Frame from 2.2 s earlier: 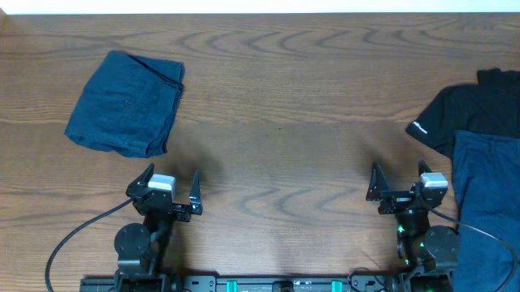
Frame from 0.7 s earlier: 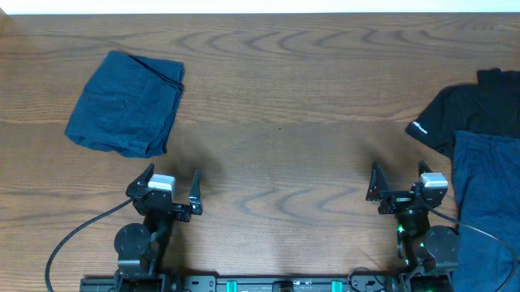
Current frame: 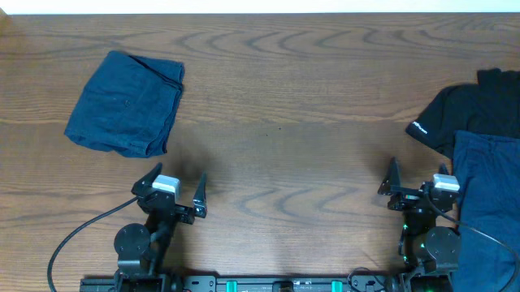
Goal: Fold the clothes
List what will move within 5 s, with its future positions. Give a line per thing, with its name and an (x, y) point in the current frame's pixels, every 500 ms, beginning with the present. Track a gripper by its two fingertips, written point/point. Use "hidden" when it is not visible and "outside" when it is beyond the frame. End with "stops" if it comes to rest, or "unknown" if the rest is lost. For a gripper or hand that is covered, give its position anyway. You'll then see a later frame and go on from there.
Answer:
robot's left gripper: (164, 164)/(205, 175) (183, 168)/(219, 182) (177, 146)/(217, 164) (184, 138)/(221, 136) (187, 142)/(222, 143) (187, 143)/(222, 144) (187, 144)/(222, 145) stops
robot's right gripper: (394, 158)/(439, 165) (369, 164)/(406, 162) (366, 165)/(400, 149) (373, 112)/(415, 120) (432, 105)/(461, 128) (453, 124)/(474, 143) (455, 144)/(465, 152) (473, 137)/(478, 142) (472, 125)/(485, 137) (456, 141)/(461, 146) (464, 149)/(468, 154)

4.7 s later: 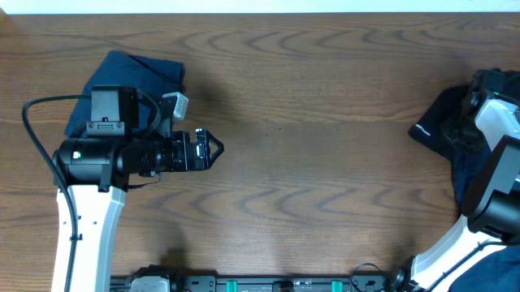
robot's right gripper: (457, 144)/(462, 148) (460, 143)/(473, 157) (459, 138)/(459, 138) (472, 140)/(475, 144) (472, 136)/(483, 148) (475, 152)/(475, 152) (492, 113)/(502, 124) (453, 126)/(469, 140) (463, 134)/(478, 146) (463, 136)/(476, 146) (476, 143)/(476, 143)

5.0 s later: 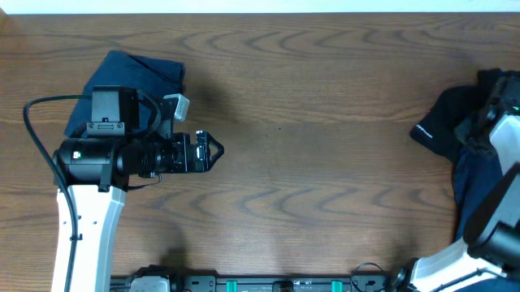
navy blue shorts: (492, 214) (492, 216) (492, 216) (492, 216) (492, 216) (492, 216) (473, 198) (412, 174) (384, 169) (379, 168) (377, 168)
robot's left gripper: (187, 149)/(222, 150) (187, 149)/(222, 150) (187, 149)/(222, 150) (187, 149)/(222, 150) (187, 149)/(222, 150) (187, 149)/(223, 150) (175, 144)/(214, 145) (151, 136)/(196, 139) (171, 134)/(208, 137) (270, 146)/(271, 146) (245, 164)/(246, 164)
robot's right gripper: (476, 143)/(476, 143) (485, 142)/(485, 142) (480, 148)/(480, 148) (469, 146)/(483, 161) (474, 136)/(485, 150) (470, 148)/(470, 148) (469, 98)/(469, 98) (310, 101)/(310, 101) (278, 120)/(296, 120) (395, 112)/(407, 118) (409, 124)/(421, 131)

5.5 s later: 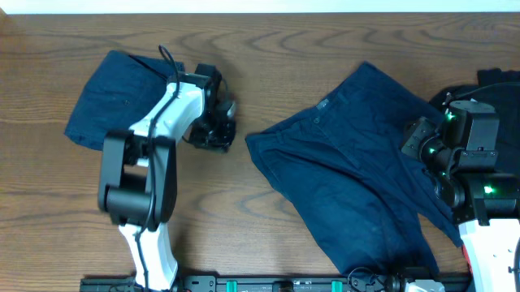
navy blue shorts: (375, 167) (375, 167) (369, 167) (340, 167) (311, 167) (298, 164) (289, 160) (280, 156) (280, 155) (298, 148) (308, 145)
robot's left gripper: (230, 148)/(231, 148) (269, 146)/(272, 148) (245, 157)/(246, 157) (187, 163)/(188, 163) (184, 135)/(199, 134) (194, 134)/(211, 134) (207, 122)/(231, 125) (209, 125)/(233, 128) (209, 128)/(233, 132) (224, 139)/(247, 144) (225, 140)/(248, 144)
robot's right gripper: (406, 125)/(420, 133) (393, 129)/(413, 137) (389, 131)/(413, 140) (382, 133)/(408, 142) (370, 132)/(370, 132) (328, 92)/(328, 92) (321, 70)/(333, 75) (395, 96)/(410, 105) (382, 109)/(385, 111) (405, 66)/(405, 66) (407, 52)/(417, 62)

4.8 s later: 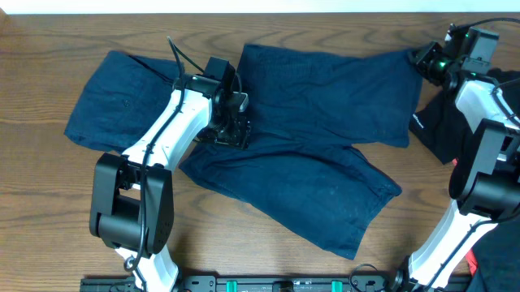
navy blue shorts: (309, 144) (307, 145) (307, 145) (307, 145) (307, 145) (314, 143) (314, 143) (314, 144) (314, 144) (321, 149) (324, 150)
robot's left gripper: (225, 140)/(248, 145) (225, 143)/(248, 148) (225, 169)/(247, 173) (225, 167)/(248, 171) (225, 167)/(248, 171) (225, 167)/(248, 171) (225, 167)/(248, 171) (228, 149)/(251, 154) (238, 105)/(261, 112) (257, 80)/(276, 88) (270, 91)/(275, 93)
robot's right gripper: (408, 48)/(413, 54) (416, 74)/(424, 84) (404, 71)/(413, 77) (410, 77)/(420, 84) (404, 75)/(405, 76) (426, 47)/(426, 47) (425, 42)/(436, 57) (429, 96)/(429, 97) (397, 139)/(397, 139) (413, 158)/(413, 158) (415, 159)/(415, 159)

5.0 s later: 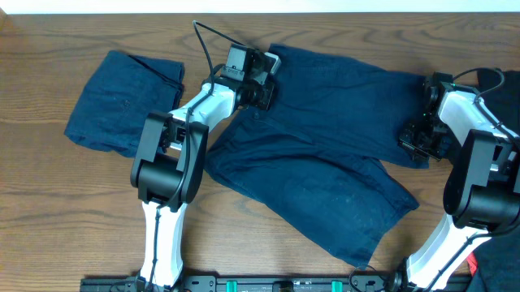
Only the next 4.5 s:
navy blue shorts: (324, 150) (287, 132) (283, 130) (279, 128) (277, 128) (277, 128) (276, 128) (276, 128) (276, 128) (276, 123)
robot's left gripper: (270, 91)/(275, 93) (211, 85)/(214, 86) (203, 90)/(208, 91) (206, 97)/(213, 97) (196, 107)/(214, 109) (181, 135)/(212, 135) (201, 180)/(227, 178) stops
robot's right gripper: (415, 159)/(415, 159) (418, 152)/(419, 153) (372, 106)/(386, 112) (364, 113)/(364, 113) (390, 109)/(406, 119) (372, 141)/(385, 147) (372, 132)/(372, 132) (365, 127)/(375, 132) (365, 148)/(367, 149) (382, 108)/(382, 108)

